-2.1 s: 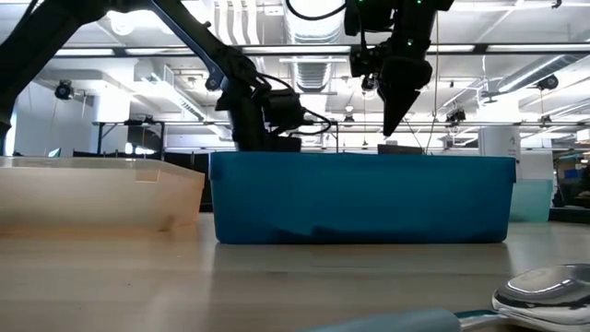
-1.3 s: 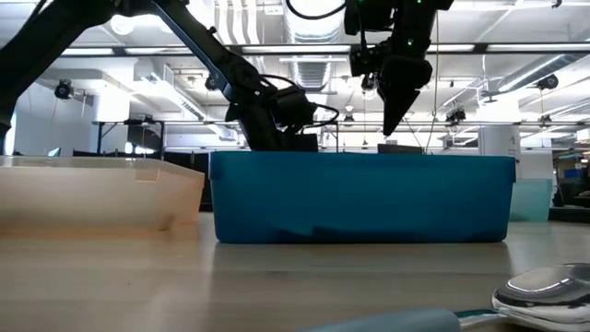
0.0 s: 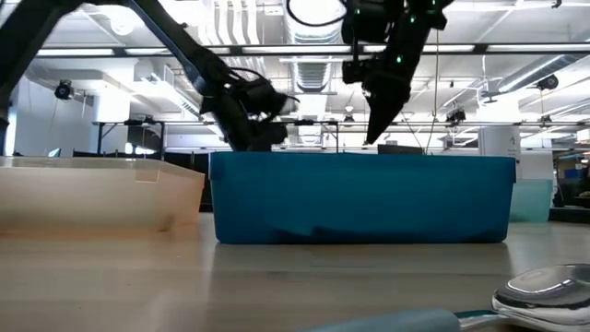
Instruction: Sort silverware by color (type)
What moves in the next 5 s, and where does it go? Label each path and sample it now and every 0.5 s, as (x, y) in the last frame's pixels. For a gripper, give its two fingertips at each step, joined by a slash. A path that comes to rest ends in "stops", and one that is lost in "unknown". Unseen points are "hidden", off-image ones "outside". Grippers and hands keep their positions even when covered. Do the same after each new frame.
spoon with gray-blue handle: hidden hidden (283, 103) (290, 96) (301, 88) (302, 86) (345, 100) (389, 124) (418, 153) (420, 160) hidden
robot's left gripper: (276, 195)/(276, 195) (281, 131)/(281, 131) (283, 109)/(283, 109) (288, 97)/(288, 97) (301, 91)/(301, 91) (304, 90)/(304, 90) (304, 103)/(310, 94) (303, 105)/(310, 95) (288, 121)/(295, 112) (243, 134)/(249, 126) (163, 160)/(171, 161)
robot's right gripper: (369, 144)/(369, 143) (313, 132)/(316, 134) (296, 94)/(299, 99) (293, 86)/(296, 92) (292, 84)/(295, 91) (293, 85)/(294, 86) (315, 96)/(315, 97) (391, 147)/(391, 147) (421, 170)/(421, 170) (437, 178)/(439, 176) (426, 177)/(433, 174)

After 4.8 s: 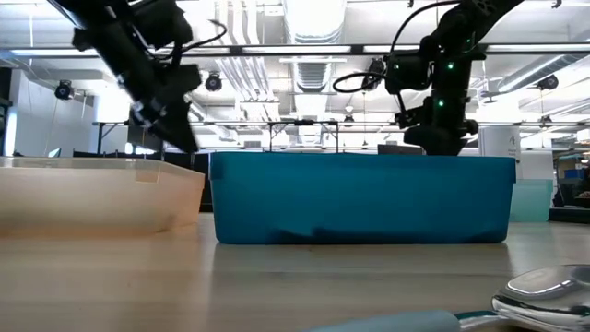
spoon with green handle: hidden hidden hidden hidden hidden hidden hidden hidden (141, 133) (119, 172) (98, 211)
robot's left gripper: (193, 151)/(199, 149) (133, 168)/(144, 172) (103, 185)/(117, 190) (110, 200)/(126, 204) (106, 218)/(118, 222) (129, 223)/(130, 223) (143, 214)/(144, 214) (194, 157)/(194, 157) (89, 133)/(89, 133) (51, 149)/(50, 146) (82, 142)/(77, 132)
robot's right gripper: (435, 178)/(440, 176) (423, 176)/(430, 173) (421, 176)/(428, 173) (418, 175)/(425, 172) (420, 175)/(426, 172) (420, 175)/(426, 172) (420, 175)/(426, 172) (419, 175)/(425, 172) (416, 174)/(421, 171) stops

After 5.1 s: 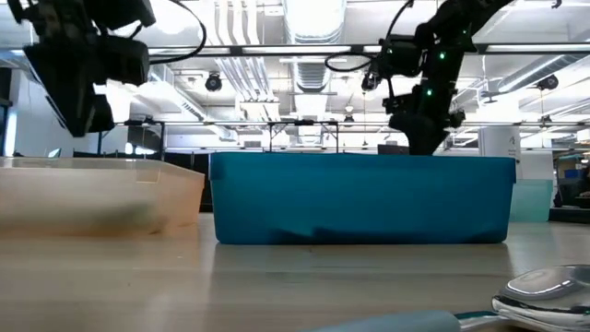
spoon with gray-blue handle: hidden hidden hidden hidden hidden hidden (94, 9) (143, 11) (205, 14) (224, 19) (231, 24)
robot's left gripper: (78, 137)/(72, 124) (7, 97)/outside outside outside outside outside outside (205, 16)/(206, 15) (222, 13)/(223, 12) (223, 15)/(224, 13) (232, 26)/(233, 24)
robot's right gripper: (414, 167)/(419, 164) (390, 140)/(395, 139) (389, 135)/(394, 135) (388, 129)/(395, 131) (386, 129)/(393, 131) (386, 129)/(393, 131) (353, 110)/(355, 116) (290, 31)/(286, 47) (231, 57)/(233, 70) (216, 47)/(219, 60) (216, 48)/(219, 58)

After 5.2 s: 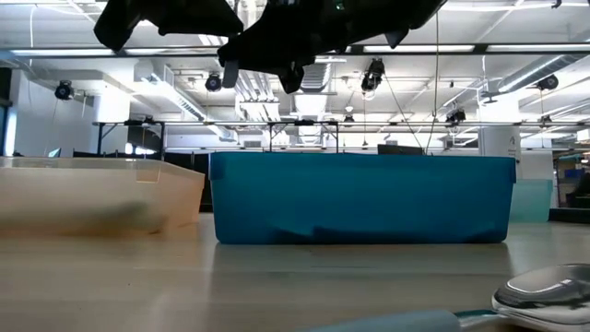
spoon with gray-blue handle: (234, 26) (283, 59) (332, 92) (361, 112) hidden hidden hidden hidden hidden hidden hidden
spoon with green handle: hidden hidden hidden hidden hidden hidden hidden hidden (24, 180) (87, 105) (80, 174)
robot's left gripper: (237, 29)/(239, 28) (242, 27)/(254, 19) (241, 44)/(251, 37) (209, 69)/(214, 58) outside outside outside outside outside (118, 101)/(117, 101) (73, 161)/(71, 163)
robot's right gripper: (219, 56)/(220, 59) (263, 84)/(263, 85) (350, 138)/(350, 140) (384, 147)/(383, 149) (385, 145)/(384, 152) (385, 140)/(383, 150) stops

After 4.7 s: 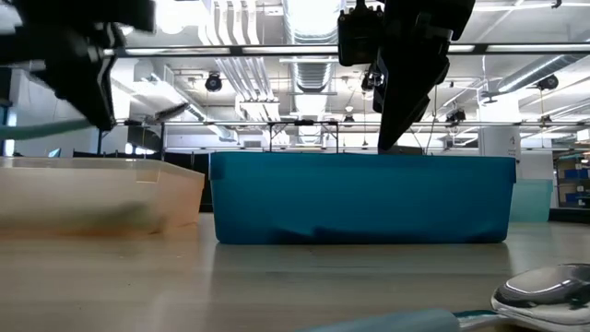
spoon with green handle: (83, 124) (78, 208) (74, 204) (78, 207) hidden hidden hidden hidden (78, 207) stops
spoon with gray-blue handle: (461, 318) (461, 318) (461, 318) (461, 318) (461, 318) (461, 318) hidden (350, 281) (316, 176) (280, 54) hidden
robot's left gripper: (112, 123)/(111, 124) (77, 159)/(73, 168) (183, 74)/(167, 58) (198, 112)/(175, 79) (135, 195)/outside (89, 285)/outside outside outside (151, 220)/(146, 223) (210, 60)/(208, 58) (256, 2)/outside
robot's right gripper: (384, 140)/(382, 150) (385, 140)/(383, 150) (417, 100)/(408, 119) (522, 64)/(492, 94) (547, 71)/(512, 100) (547, 72)/(511, 100) (553, 73)/(516, 101) (557, 75)/(520, 103) (546, 75)/(514, 103) (439, 102)/(424, 112) outside

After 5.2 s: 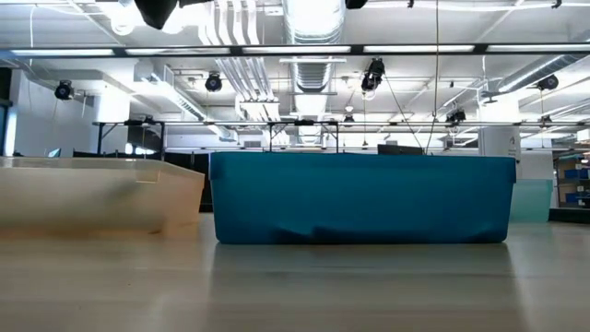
robot's left gripper: outside outside outside outside outside outside outside (140, 15)/(146, 7) (144, 12)/(147, 2) (146, 19)/(152, 11) (144, 21)/(151, 13)
robot's right gripper: outside outside outside (305, 35)/(306, 38) (358, 151)/(359, 153) (395, 141)/(391, 151) (380, 95)/(386, 101) (406, 107)/(415, 113) (417, 124)/(426, 130) (430, 155)/(441, 159) (434, 167)/(442, 172)

